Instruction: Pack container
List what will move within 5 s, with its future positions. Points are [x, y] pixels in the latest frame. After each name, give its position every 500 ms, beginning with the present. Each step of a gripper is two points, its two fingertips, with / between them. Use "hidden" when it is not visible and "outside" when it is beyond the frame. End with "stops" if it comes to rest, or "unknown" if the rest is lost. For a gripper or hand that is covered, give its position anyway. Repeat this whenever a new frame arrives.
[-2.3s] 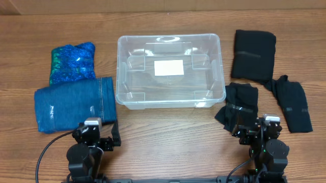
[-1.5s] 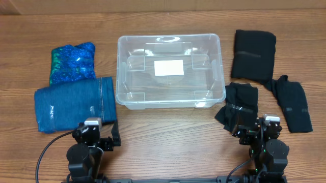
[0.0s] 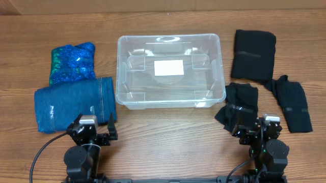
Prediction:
folded blue jeans: [75, 105] [75, 105] [75, 105] [75, 105] [81, 98] [102, 69] [136, 48] [179, 69] [176, 77] stops
blue sequin garment: [73, 71] [73, 71] [73, 71] [73, 71] [77, 67] [79, 68] [80, 70] [80, 70] [80, 70] [80, 70] [91, 69]
robot's left gripper: [83, 114]/[111, 113] [89, 108]/[116, 108] [44, 109]/[68, 90] [36, 125]/[46, 104] [52, 105]/[58, 96] [44, 87]/[46, 85] [120, 31]/[123, 29] [162, 59]/[174, 49] [54, 65]/[74, 45] [54, 77]/[70, 64] [75, 72]/[84, 65]

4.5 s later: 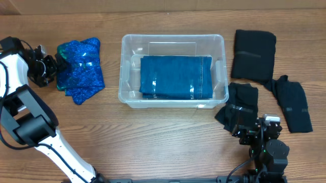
blue sequin garment: [80, 70] [91, 69] [107, 54] [142, 56] [158, 70] [153, 71] [155, 74] [154, 73] [154, 72] stops
robot's left gripper: [54, 77]/[70, 64] [75, 72]/[84, 65] [81, 58]/[81, 58] [160, 45]/[161, 45] [144, 65]/[164, 63] [130, 53]/[138, 52] [150, 73]/[157, 73] [132, 56]/[146, 55] [136, 55]/[152, 56] [100, 34]/[134, 30] [56, 78]/[93, 70]
robot's right gripper: [239, 115]/[266, 116] [239, 115]/[266, 116] [239, 115]/[266, 116] [239, 115]/[266, 116] [239, 115]/[266, 116] [239, 115]/[266, 116] [239, 115]/[266, 116] [239, 115]/[266, 116] [239, 115]/[266, 116] [228, 116]/[254, 112] [227, 113]/[250, 110]

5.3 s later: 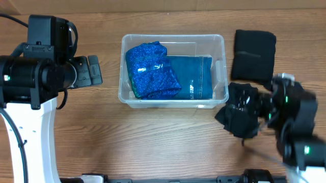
small black cloth bundle: [239, 109] [239, 109] [237, 109] [224, 99] [208, 86] [196, 76] stops
long narrow black garment: [292, 104] [292, 104] [292, 104] hidden hidden hidden [292, 104] [288, 102] [278, 90] [233, 72] [180, 62]
robot's right gripper: [239, 90]/[265, 95] [251, 97]/[270, 111] [244, 113]/[249, 117] [259, 95]/[260, 96] [208, 66]/[209, 66] [233, 60]/[251, 68] [308, 90]/[321, 111] [295, 101]/[308, 119] [285, 102]/[286, 103] [233, 62]/[233, 63] [181, 55]/[191, 60]

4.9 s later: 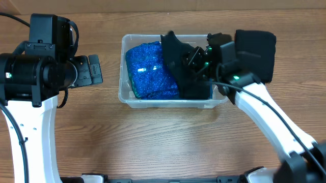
large folded black garment: [254, 56] [254, 56] [254, 56] [252, 58] [248, 52] [189, 62] [168, 70] [169, 70] stops
robot's right gripper: [182, 55]/[186, 58] [237, 39]/[256, 49] [273, 57]/[288, 72] [258, 69]/[258, 69] [256, 57]/[257, 58] [176, 40]/[178, 40] [181, 78]/[195, 80] [175, 64]/[180, 64] [169, 77]/[191, 76] [202, 84]/[233, 81] [280, 81]/[322, 87]

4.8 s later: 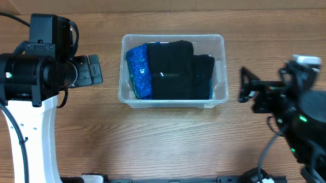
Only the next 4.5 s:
robot's left gripper: [59, 78]/[95, 70] [59, 78]/[95, 70] [59, 78]/[95, 70] [59, 78]/[95, 70] [59, 78]/[95, 70] [42, 76]/[81, 67] [73, 96]/[106, 95] [88, 120]/[115, 120] [93, 127]/[119, 126] [93, 127]/[119, 127]
robot's right gripper: [247, 70]/[286, 70] [268, 109]/[302, 117] [243, 112]/[271, 116] [239, 114]/[266, 116] stops

